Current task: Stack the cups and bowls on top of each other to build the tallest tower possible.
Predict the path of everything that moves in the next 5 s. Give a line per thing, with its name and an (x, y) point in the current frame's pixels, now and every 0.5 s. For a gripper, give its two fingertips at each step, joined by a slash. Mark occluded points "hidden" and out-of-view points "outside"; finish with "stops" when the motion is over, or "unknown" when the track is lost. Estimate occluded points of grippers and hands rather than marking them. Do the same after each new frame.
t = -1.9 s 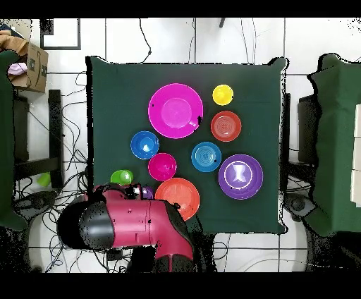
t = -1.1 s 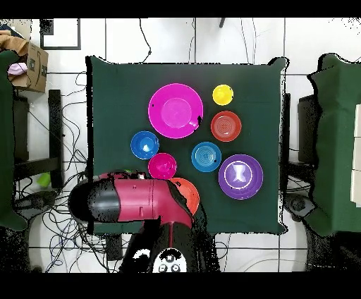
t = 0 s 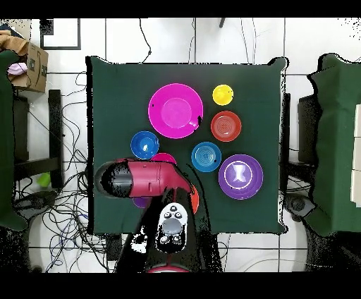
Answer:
gripper: (138, 165)/(150, 164) (152, 161)/(163, 161) (152, 164)/(163, 164) (152, 163)/(162, 164) (150, 164)/(161, 164) (135, 166)/(146, 167) (118, 168)/(129, 170) (114, 172)/(124, 175) (109, 175)/(119, 178) (102, 179)/(113, 181) (112, 180)/(122, 183)

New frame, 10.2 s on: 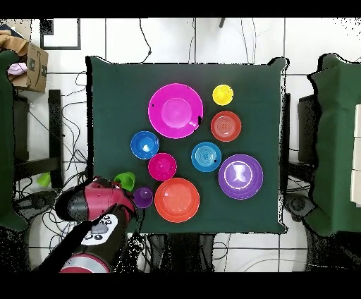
green plastic cup: (124, 183) (124, 183) (123, 183) (125, 178) (134, 163) (141, 152) (149, 145) hidden hidden hidden hidden
gripper: (117, 179)/(118, 179) (119, 178)/(119, 178) (117, 179)/(117, 179) (118, 173)/(118, 173) (129, 155)/(129, 155) (134, 146)/(134, 146) (147, 138)/(147, 138) (155, 127)/(155, 127) (154, 119)/(154, 119) (154, 117)/(154, 117) (161, 118)/(161, 118)

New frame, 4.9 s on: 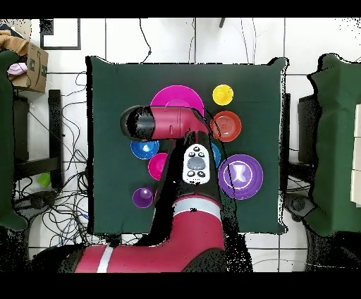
gripper: (159, 117)/(159, 117) (165, 121)/(165, 121) (164, 120)/(164, 120) (162, 119)/(162, 119) (165, 111)/(165, 111) (172, 108)/(172, 108) (170, 107)/(170, 107) (164, 108)/(164, 108) (164, 109)/(164, 109) (166, 113)/(166, 113) (168, 114)/(168, 114)

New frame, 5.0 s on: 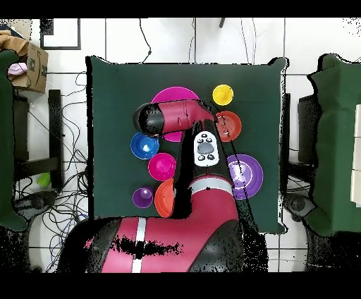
gripper: (168, 114)/(168, 114) (168, 115)/(168, 115) (168, 114)/(168, 114) (168, 114)/(168, 114) (168, 114)/(168, 114) (168, 113)/(168, 113) (168, 113)/(168, 113) (165, 113)/(171, 115) (162, 115)/(172, 118) (162, 118)/(171, 121) (161, 127)/(172, 130)

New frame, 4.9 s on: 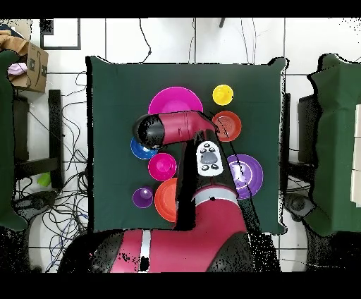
green plastic cup: hidden hidden hidden hidden hidden (172, 124) (172, 124) (171, 125) (169, 129) (168, 130) hidden
large magenta bowl: (175, 114) (175, 114) (175, 114) (175, 114) (175, 114) (175, 114) (175, 114) (175, 115) (172, 120) (170, 122) (173, 119)
small dark blue bowl: (145, 145) (145, 145) (145, 145) (145, 145) (145, 145) (145, 145) (145, 145) (145, 145) (143, 146) (137, 149) (136, 150)
gripper: (161, 125)/(171, 128) (162, 128)/(173, 131) (165, 125)/(176, 128) (171, 128)/(182, 132) (171, 129)/(181, 133) (168, 131)/(178, 135) (165, 131)/(176, 134) (164, 135)/(174, 138) (163, 136)/(173, 139) (161, 137)/(171, 140) (164, 135)/(174, 139)

